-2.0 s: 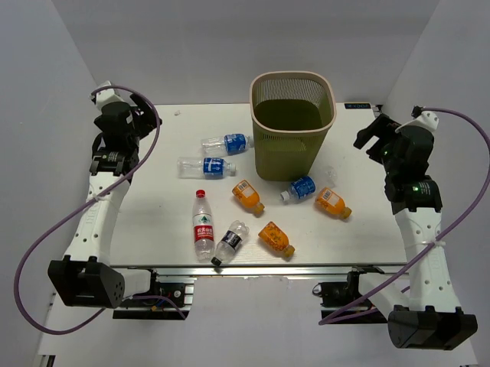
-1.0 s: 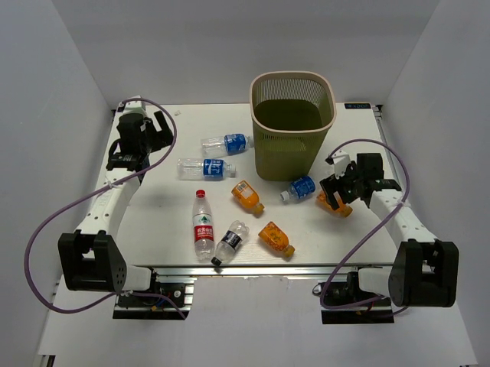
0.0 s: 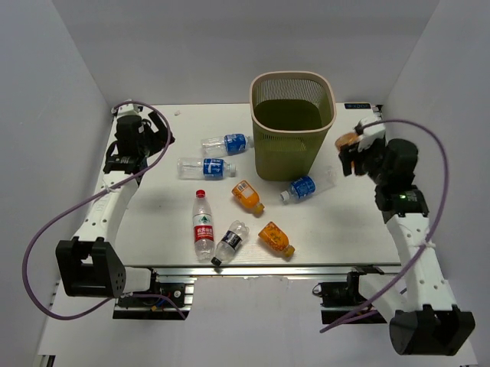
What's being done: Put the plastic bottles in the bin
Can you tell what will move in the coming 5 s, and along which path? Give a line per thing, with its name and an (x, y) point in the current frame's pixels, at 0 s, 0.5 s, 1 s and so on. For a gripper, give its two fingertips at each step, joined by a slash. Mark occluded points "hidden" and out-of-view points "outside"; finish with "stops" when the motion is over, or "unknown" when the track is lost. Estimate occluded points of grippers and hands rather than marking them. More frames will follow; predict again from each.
orange juice bottle: (351, 146) (317, 74) (295, 123) hidden hidden hidden hidden hidden hidden hidden hidden
clear bottle with red label: (203, 226) (203, 226) (203, 226) (201, 212) (196, 174) (240, 83) (275, 74) (285, 141) stops
clear bottle with blue label: (309, 184) (309, 184) (309, 184) (309, 184) (309, 184) (309, 184) (309, 184) (309, 184) (309, 184) (312, 182) (334, 169)
robot's left gripper: (148, 144)/(170, 133) (171, 166)/(192, 154) (190, 214)/(211, 204) (197, 226)/(210, 221) (192, 175)/(204, 171) (233, 45)/(245, 48) (282, 66)/(296, 76) (270, 52)/(291, 63) (180, 156)/(203, 149) (174, 188)/(195, 177) (174, 190)/(195, 179)
robot's right gripper: (340, 154)/(361, 145) (305, 79)/(324, 65) (295, 86)/(318, 75) (351, 101)/(376, 104) (353, 138)/(376, 145) (346, 154)/(367, 163) (344, 163)/(363, 174) (333, 168)/(348, 182) (315, 176)/(328, 192) (313, 169)/(322, 185) (339, 159)/(346, 169)

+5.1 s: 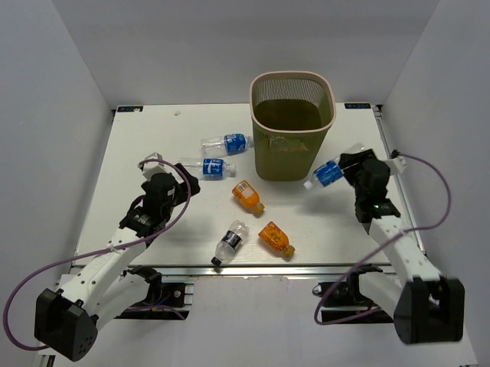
clear bottle with blue label: (337, 167) (388, 58) (294, 113) (279, 120) stops
clear bottle with black label: (230, 242) (230, 242) (230, 242) (230, 242) (229, 243) (250, 179) (290, 84) (301, 101) (295, 127) stops
orange juice bottle: (276, 239) (276, 239) (276, 239) (276, 239) (276, 239) (276, 239) (276, 239) (276, 239) (276, 240) (277, 241) (255, 197)
robot's left gripper: (175, 190)/(196, 179) (192, 193)/(214, 187) (211, 209)/(232, 207) (221, 230)/(243, 235) (227, 238)/(240, 241) (226, 170)/(241, 172) (280, 76)/(298, 80) (282, 73)/(309, 78) (191, 97)/(219, 93) (166, 177)/(189, 165) (165, 175)/(187, 162)
robot's right gripper: (344, 155)/(352, 165) (383, 19)/(407, 21) (291, 82)/(317, 75) (326, 75)/(355, 74) (332, 147)/(356, 152) (324, 174)/(347, 177) (311, 186)/(331, 187) (288, 203)/(306, 195) (270, 238)/(284, 222) (266, 247)/(280, 231) (248, 215)/(257, 200)

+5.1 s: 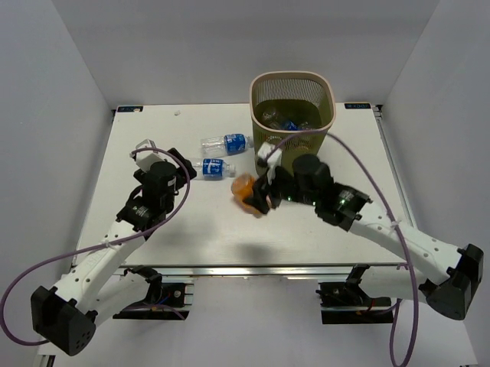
orange juice bottle: (252, 192) (283, 129) (290, 132) (290, 143) stops
orange juice bottle: (248, 196) (248, 196) (248, 196) (248, 196) (246, 185) (245, 151) (278, 96) (297, 132) (289, 144) stops
robot's left gripper: (166, 175)/(188, 162) (167, 178)/(189, 166) (182, 186)/(205, 177) (226, 194)/(249, 191) (238, 196)/(258, 193) (236, 150)/(254, 150) (277, 64)/(299, 68) (253, 84)/(280, 88) (169, 134)/(191, 120) (174, 173)/(189, 155) (183, 177)/(190, 163)
robot's right gripper: (243, 198)/(252, 183) (280, 82)/(304, 73) (303, 86)/(332, 80) (373, 120)/(400, 130) (363, 148)/(387, 158) (356, 151)/(379, 161) (356, 151)/(379, 159) (350, 151)/(374, 157) (353, 151)/(376, 158) stops

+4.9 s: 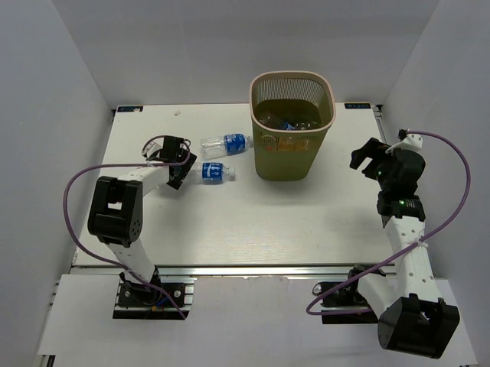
clear bottle with blue label: (205, 173) (195, 167) (221, 80) (278, 85) (292, 112) (297, 120) stops
clear bottle with blue label: (227, 145) (227, 145) (227, 145) (227, 145) (227, 145) (227, 145) (225, 147) (223, 145) (219, 116) (219, 29) (265, 85)
robot's left gripper: (181, 180)/(192, 162) (175, 169)/(181, 159) (182, 61)/(189, 52) (265, 63)/(286, 62) (245, 45)/(270, 51) (213, 106)/(227, 119) (217, 142)/(226, 157) (217, 146)/(222, 152) (211, 120)/(219, 125) (218, 24)/(229, 30) (270, 62)/(287, 77)

